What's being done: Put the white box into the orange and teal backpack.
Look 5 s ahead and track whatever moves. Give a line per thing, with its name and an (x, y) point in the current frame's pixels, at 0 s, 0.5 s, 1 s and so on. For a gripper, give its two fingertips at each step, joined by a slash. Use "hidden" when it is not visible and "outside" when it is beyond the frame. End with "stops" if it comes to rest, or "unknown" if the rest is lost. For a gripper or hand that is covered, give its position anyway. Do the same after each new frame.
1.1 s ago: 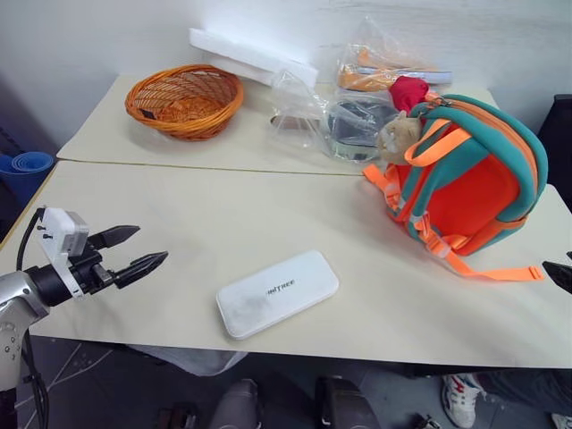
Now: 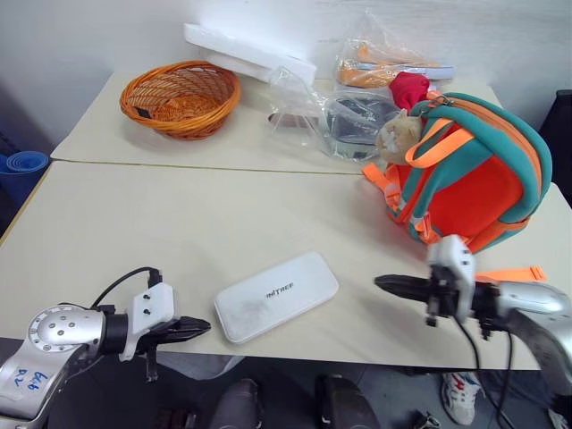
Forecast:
white box: (277, 296) (278, 291) (280, 284) (285, 278) (283, 272) (271, 244) (253, 203) (245, 158) (292, 125) (343, 148) (394, 171)
orange and teal backpack: (467, 175) (463, 174) (457, 172) (465, 174) (468, 174) (463, 173) (460, 169) (449, 174) (424, 214) (452, 220) (481, 227)
beige plush zipper charm: (399, 139) (395, 138) (391, 137) (398, 139) (400, 139) (395, 138) (394, 133) (387, 143) (366, 206) (390, 211) (414, 216)
left gripper: (208, 323)/(211, 327) (211, 308)/(217, 315) (210, 289)/(220, 298) (239, 281)/(249, 285) (263, 278)/(270, 278) (251, 252)/(258, 251) (236, 216)/(242, 213) (229, 179)/(235, 175) (266, 156)/(272, 152) (322, 165)/(323, 170) (378, 175)/(375, 188)
right gripper: (374, 282)/(376, 279) (353, 278)/(355, 276) (350, 280)/(352, 277) (345, 278)/(347, 274) (360, 274)/(366, 268) (374, 226)/(389, 218) (376, 187)/(395, 180) (382, 197)/(401, 187) (405, 271)/(418, 248) (398, 263)/(413, 243) (390, 255)/(408, 238)

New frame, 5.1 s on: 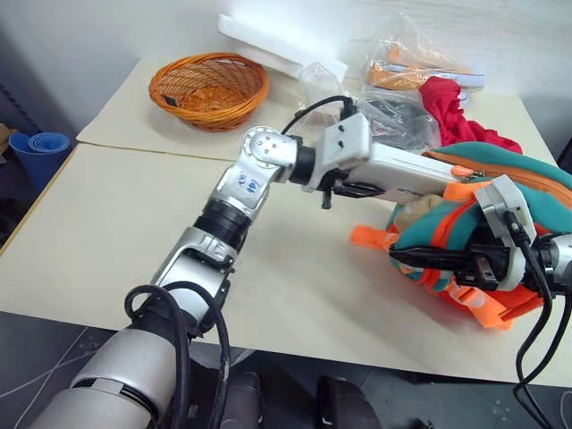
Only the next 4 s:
white box: (404, 176) (386, 153) (394, 198) hidden hidden hidden hidden hidden hidden
orange and teal backpack: (487, 228) (480, 222) (466, 237) (457, 242) (452, 239) (449, 237) (445, 235) (442, 233) (455, 222)
beige plush zipper charm: (418, 217) (411, 204) (403, 225) (387, 238) (379, 229) (379, 218) (363, 208) (300, 201) (325, 240)
left gripper: (390, 177)/(385, 191) (364, 153)/(363, 168) (371, 193)/(366, 206) (388, 217)/(379, 231) (372, 184)/(364, 225) (364, 174)/(361, 216) (355, 186)/(358, 206) (297, 185)/(299, 199) (333, 231)/(331, 244)
right gripper: (389, 253)/(407, 237) (401, 270)/(417, 249) (415, 294)/(429, 269) (410, 302)/(424, 276) (400, 300)/(415, 275) (397, 297)/(412, 272) (397, 294)/(412, 271) (408, 292)/(424, 269) (412, 269)/(427, 251)

